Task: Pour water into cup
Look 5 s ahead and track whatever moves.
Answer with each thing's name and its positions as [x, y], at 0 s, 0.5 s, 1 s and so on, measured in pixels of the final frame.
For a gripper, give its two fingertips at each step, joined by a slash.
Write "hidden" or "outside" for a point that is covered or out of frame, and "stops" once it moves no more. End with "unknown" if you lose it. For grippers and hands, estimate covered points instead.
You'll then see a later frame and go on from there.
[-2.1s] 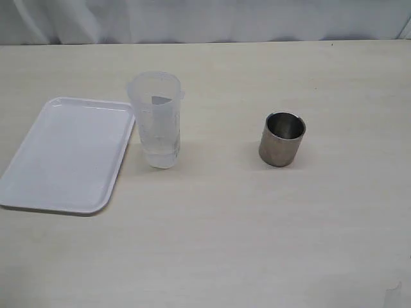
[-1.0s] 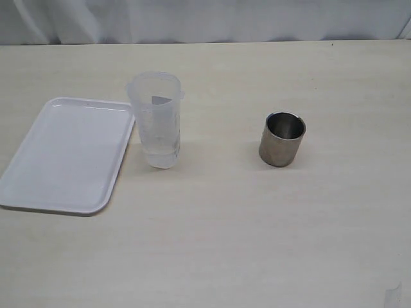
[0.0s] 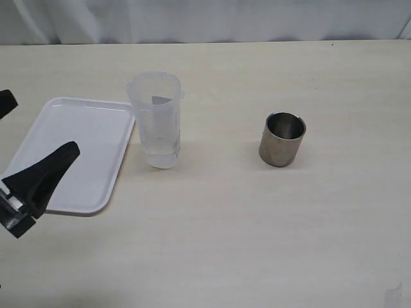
robot's left gripper: [17, 96]/[78, 143] [75, 106]/[115, 148] [104, 119]/[132, 156] [131, 109]/[155, 148] [147, 106]/[170, 145] [148, 97]/[175, 135] [155, 100]/[180, 135] [169, 101]/[192, 139] [172, 100]/[193, 135] [175, 105]/[192, 134] [175, 105]/[192, 134]
robot's right gripper: outside outside outside outside outside outside outside outside outside outside [323, 123]/[379, 103]

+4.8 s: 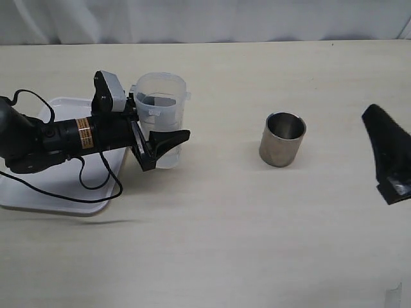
clear plastic pitcher: [161, 120] [161, 120] [161, 120] [161, 120] [161, 120] [161, 120] [161, 110] [161, 84] [164, 81] [162, 87] [160, 90]
steel cup: [282, 139] [282, 139] [282, 139] [282, 139] [278, 138] [269, 133] [258, 130] [245, 128] [227, 116] [218, 113] [208, 122]
robot's left gripper: [175, 105]/[192, 134] [176, 106]/[192, 135] [176, 106]/[192, 135] [176, 106]/[192, 135] [176, 106]/[192, 135] [176, 106]/[192, 135] [175, 105]/[192, 134] [173, 70]/[193, 94] [175, 70]/[194, 96] [173, 78]/[187, 110] [170, 83]/[183, 115]
robot's right gripper: [362, 109]/outside [277, 143]/[316, 121] [266, 144]/[302, 123] [265, 146]/[301, 126] [253, 143]/[284, 121] [248, 148]/[272, 127] [222, 134]/[236, 108] [220, 147]/[224, 115] [204, 134]/[207, 101] [195, 131]/[199, 101] [185, 141]/[190, 110]

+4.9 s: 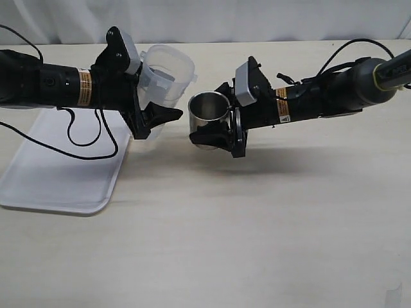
clear plastic pitcher: [161, 90] [159, 89] [158, 87] [156, 84] [155, 81] [154, 79] [159, 83] [162, 86] [166, 87] stops
steel cup: [209, 121] [200, 128] [199, 133] [198, 138] [197, 142] stops
robot's left gripper: [170, 83]/[184, 115] [168, 79]/[179, 115] [164, 74]/[176, 109] [162, 74]/[173, 111] [163, 67]/[173, 106] [162, 61]/[171, 101] [175, 63]/[181, 104] [175, 65]/[176, 106] [179, 66]/[179, 107] [185, 65]/[184, 106] [184, 67]/[180, 107]
robot's right gripper: [187, 139]/[192, 108] [179, 146]/[183, 117] [180, 163]/[181, 131] stops

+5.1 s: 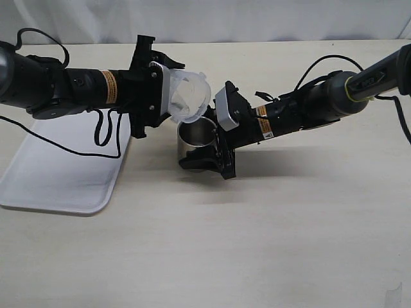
clear plastic pitcher: [168, 88] [168, 88] [169, 88] [170, 87] [170, 84] [171, 83] [174, 81] [177, 77] [180, 73] [180, 74] [178, 80]
robot's left gripper: [184, 67]/[179, 107] [185, 68]/[178, 107] [186, 68]/[177, 106] [188, 61]/[179, 100] [188, 60]/[178, 98] [189, 58]/[179, 95] [192, 54]/[179, 90] [196, 49]/[181, 83] [203, 51]/[187, 82] [203, 53]/[185, 83] [201, 60]/[183, 90]

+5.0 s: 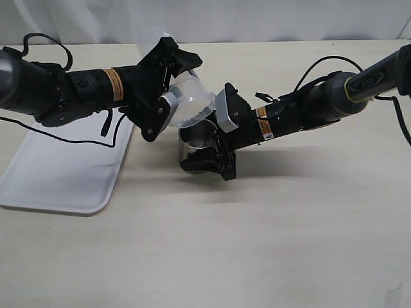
clear plastic pitcher: [178, 80] [179, 82] [143, 38] [78, 18] [75, 29] [103, 42] [110, 47] stops
robot's left gripper: [201, 60]/[183, 90] [195, 54]/[186, 93] [147, 20]/[172, 54] [63, 8]/[100, 21] [75, 22]/[105, 28] [108, 37]/[134, 45] [107, 38]/[134, 47] [109, 39]/[136, 48] [110, 42]/[140, 54] [108, 51]/[135, 66] [104, 62]/[129, 76]

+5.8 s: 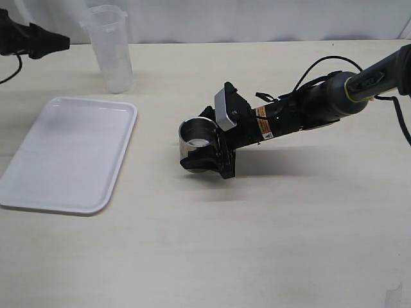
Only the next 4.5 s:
steel cup: [198, 144] [196, 142] [174, 132] [108, 133] [77, 144] [78, 150] stops
robot's left gripper: [45, 35]/[70, 41] outside/[32, 13] outside/[35, 45] outside/[35, 50] stops
robot's right gripper: [180, 165]/[181, 134] [180, 162]/[181, 131] [153, 160]/[155, 126] [81, 157]/[86, 120] [56, 166]/[64, 134] [61, 170]/[69, 138] [59, 171]/[69, 135] [45, 143]/[55, 111] [35, 90]/[35, 88] [111, 50]/[113, 48]

